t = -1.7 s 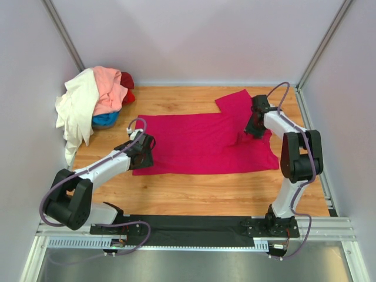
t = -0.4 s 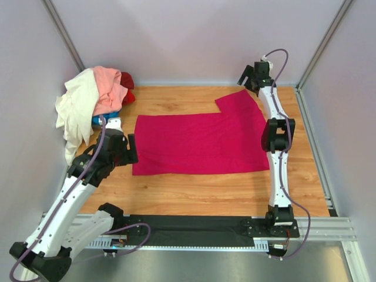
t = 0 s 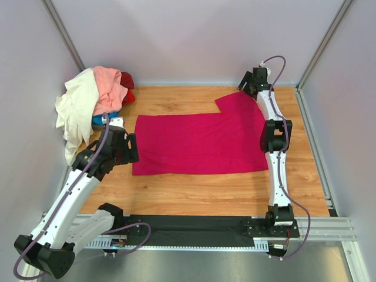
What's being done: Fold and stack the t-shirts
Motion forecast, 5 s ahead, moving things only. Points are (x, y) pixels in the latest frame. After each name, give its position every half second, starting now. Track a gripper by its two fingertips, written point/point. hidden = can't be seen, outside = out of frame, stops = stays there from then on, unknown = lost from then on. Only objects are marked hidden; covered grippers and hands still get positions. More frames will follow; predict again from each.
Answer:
robot's left gripper: (118, 156)/(136, 154) (117, 156)/(135, 154) (126, 145)/(142, 142) (151, 106)/(164, 105) (150, 104)/(161, 103) (156, 106)/(162, 105) (158, 106)/(158, 106) (152, 104)/(152, 104) (148, 117)/(148, 117) (146, 123)/(146, 123) (144, 124)/(144, 124)
robot's right gripper: (241, 89)/(252, 95) (240, 94)/(240, 94) (263, 98)/(263, 98) (269, 99)/(269, 99) (267, 98)/(267, 98) (266, 97)/(266, 97) (261, 93)/(261, 93) (256, 89)/(256, 89) (257, 110)/(257, 110) (271, 121)/(271, 121) (285, 119)/(285, 119)

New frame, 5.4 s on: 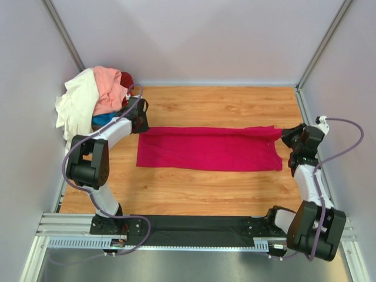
robot's left gripper: (144, 130)/(144, 130) (128, 137)/(142, 133) (153, 133)/(166, 133) (159, 150)/(171, 150) (184, 187)/(197, 189) (176, 157)/(194, 162) (184, 160)/(199, 165) (186, 166)/(199, 169) (186, 173)/(200, 175) (171, 170)/(186, 173) (161, 174)/(176, 177)
robot's right gripper: (284, 130)/(284, 130) (284, 137)/(292, 150) (246, 133)/(257, 140) (236, 124)/(248, 131) (192, 101)/(204, 105) (229, 64)/(243, 68) (249, 126)/(257, 130) (243, 121)/(245, 122) (223, 111)/(225, 112) (218, 106)/(230, 110) (225, 137)/(235, 139)

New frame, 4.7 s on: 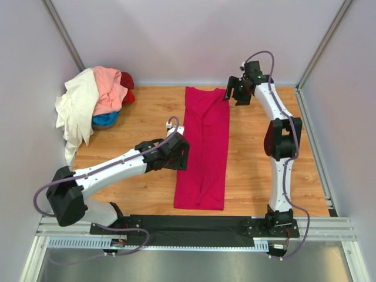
magenta t-shirt: (203, 149) (203, 149) (203, 149) (203, 149) (203, 149) (204, 148) (205, 141) (206, 128) stops
robot's left gripper: (169, 162)/(185, 165) (158, 186)/(173, 189) (162, 192)/(175, 194) (164, 194)/(177, 196) (167, 198)/(179, 201) (181, 200)/(181, 200) (181, 182)/(181, 182) (185, 147)/(185, 147) (186, 135)/(186, 135) (179, 116)/(192, 115) (173, 120)/(185, 120)
robot's right gripper: (224, 101)/(236, 104) (222, 176)/(232, 177) (218, 199)/(225, 199) (220, 203)/(224, 203) (222, 203)/(222, 203) (222, 203)/(222, 203) (231, 184)/(231, 184) (233, 148)/(233, 148) (231, 135)/(231, 135) (228, 118)/(240, 121) (226, 123)/(230, 124)

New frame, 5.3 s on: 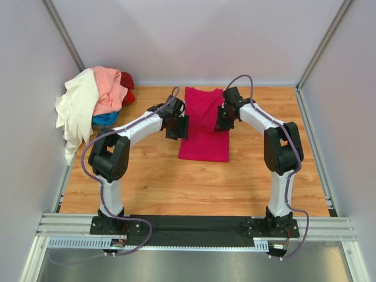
magenta t-shirt: (205, 126) (205, 126) (205, 126) (206, 125) (206, 124) (206, 124) (206, 124) (206, 129) (201, 137) (200, 132) (201, 124)
robot's left gripper: (177, 139)/(188, 139) (175, 141)/(186, 141) (174, 144)/(184, 144) (166, 153)/(176, 153) (174, 152)/(186, 151) (176, 155)/(187, 154) (179, 155)/(184, 155) (182, 155)/(182, 155) (173, 171)/(173, 171) (172, 138)/(172, 138) (177, 117)/(177, 117)
robot's right gripper: (216, 130)/(217, 131) (214, 121)/(217, 122) (206, 125)/(211, 126) (209, 122)/(219, 123) (225, 143)/(239, 146) (224, 157)/(235, 160) (227, 157)/(227, 157) (227, 158)/(227, 158) (224, 176)/(224, 176) (226, 141)/(226, 141) (229, 118)/(229, 118)

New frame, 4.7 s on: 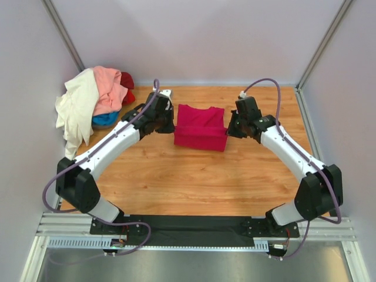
magenta t-shirt: (200, 128) (202, 122) (202, 121) (202, 121) (207, 119) (239, 107) (253, 102) (254, 101) (262, 100) (275, 98) (280, 97)
robot's left gripper: (174, 129)/(174, 129) (176, 107)/(178, 107) (161, 118)/(174, 115) (160, 146)/(171, 143) (148, 152)/(161, 151) (136, 160)/(151, 161) stops
robot's right gripper: (228, 133)/(228, 133) (224, 105)/(226, 105) (219, 109)/(234, 115) (221, 113)/(229, 118) (216, 115)/(216, 115) (251, 99)/(252, 99) (257, 88)/(274, 95) (219, 99)/(219, 99) (237, 106)/(237, 106) (262, 105)/(262, 105) (236, 97)/(247, 102)

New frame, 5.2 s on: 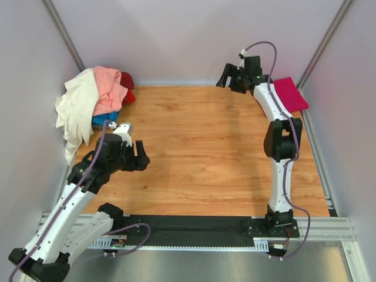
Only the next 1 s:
robot's left gripper: (134, 159)/(149, 160) (109, 109)/(128, 105) (89, 104)/(105, 99)
robot's right gripper: (218, 85)/(232, 89) (200, 124)/(215, 126) (205, 143)/(221, 142)

